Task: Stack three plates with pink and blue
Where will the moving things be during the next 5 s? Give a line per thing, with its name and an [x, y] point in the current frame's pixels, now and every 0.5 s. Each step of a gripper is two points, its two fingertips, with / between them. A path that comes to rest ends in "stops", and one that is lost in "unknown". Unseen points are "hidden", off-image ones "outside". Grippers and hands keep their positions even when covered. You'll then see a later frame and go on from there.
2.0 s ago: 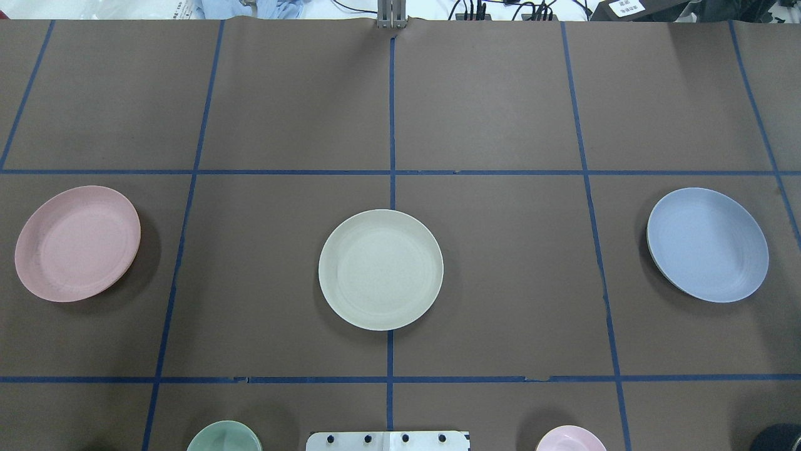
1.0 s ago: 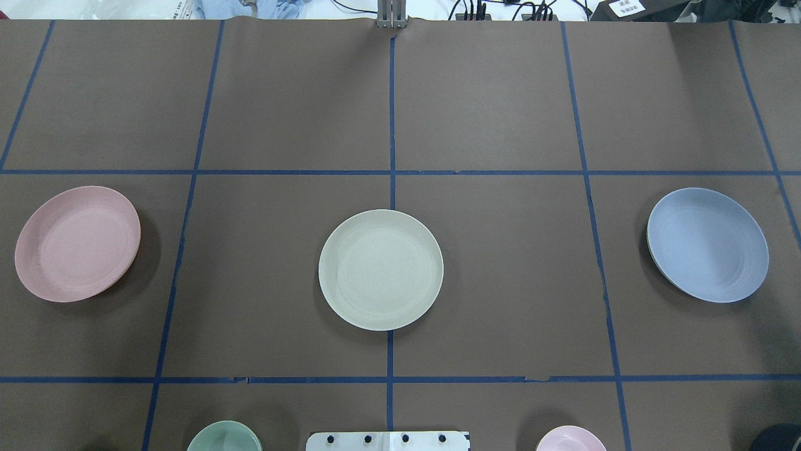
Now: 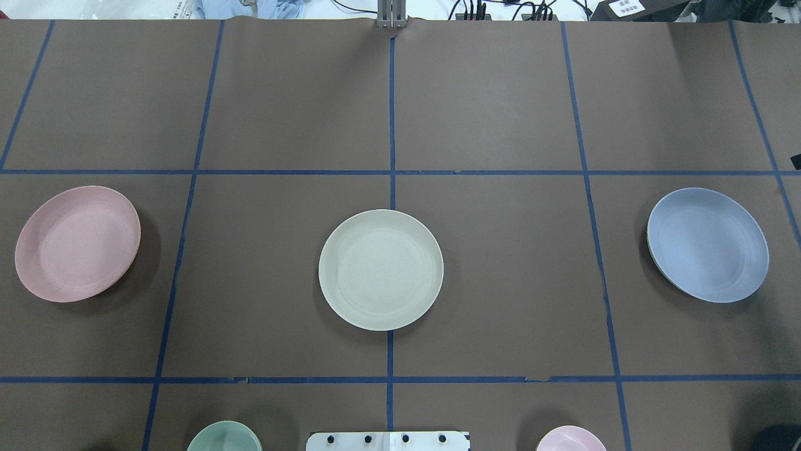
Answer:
pink plate: [78, 243] [78, 243] [78, 243] [87, 246] [97, 248] [141, 227] [232, 211] [343, 235] [373, 257] [380, 268] [380, 268]
robot's left gripper: outside [20, 183]/[60, 191] [3, 219]/[42, 227] [23, 231]/[33, 233] [34, 231]/[36, 232] [72, 211]/[73, 211] [174, 189]/[176, 189] [277, 231]/[279, 231] [309, 253]/[311, 253] [298, 246]/[322, 244] [159, 175]/[203, 189]
robot's right gripper: [798, 166]/outside [773, 170]/outside [772, 170]/outside [772, 170]/outside [772, 171]/outside [772, 171]/outside [772, 171]/outside [772, 171]/outside [772, 171]/outside [772, 172]/outside [747, 195]/[791, 187]

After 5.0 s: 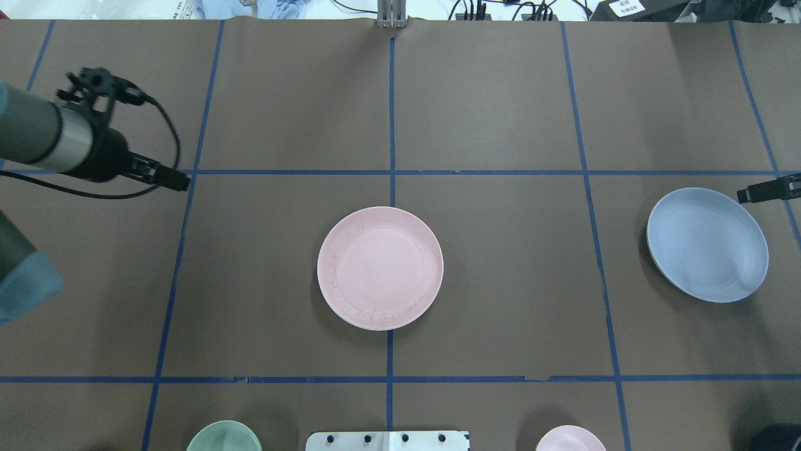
blue plate: [707, 244] [707, 244] [707, 244] [670, 222] [620, 192] [552, 169] [446, 196] [392, 247] [384, 261] [380, 267] [380, 267]
robot's left gripper: [142, 169]/[187, 185] [48, 137]/[93, 161] [44, 136]/[89, 160] [44, 135]/[89, 160] [36, 131]/[82, 155] outside outside outside outside outside outside
robot's right gripper: [743, 200]/[787, 192] [739, 241]/[777, 233] [747, 250]/[775, 246] [752, 246]/[758, 246] [706, 209]/[708, 208] [616, 162]/[618, 162] [500, 191]/[502, 191] [454, 252]/[457, 252] [432, 262]/[451, 264] [439, 204]/[489, 210] [556, 137]/[606, 132]

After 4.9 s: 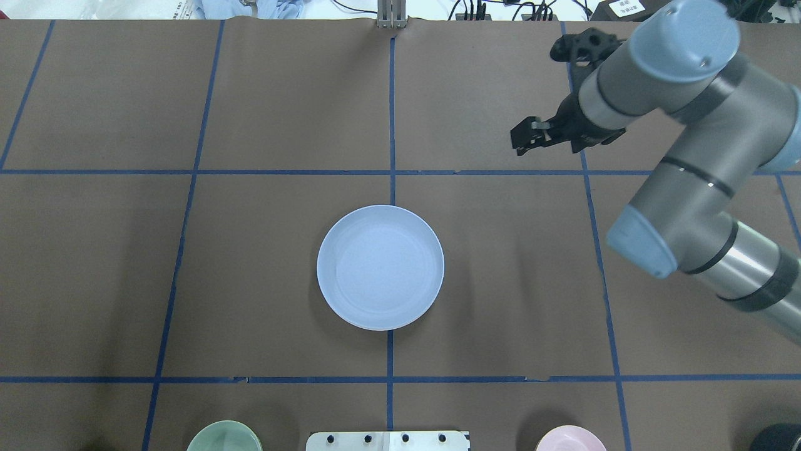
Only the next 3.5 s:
robot's right gripper: [527, 149]/[578, 146] [705, 109]/[750, 94] outside outside outside stops

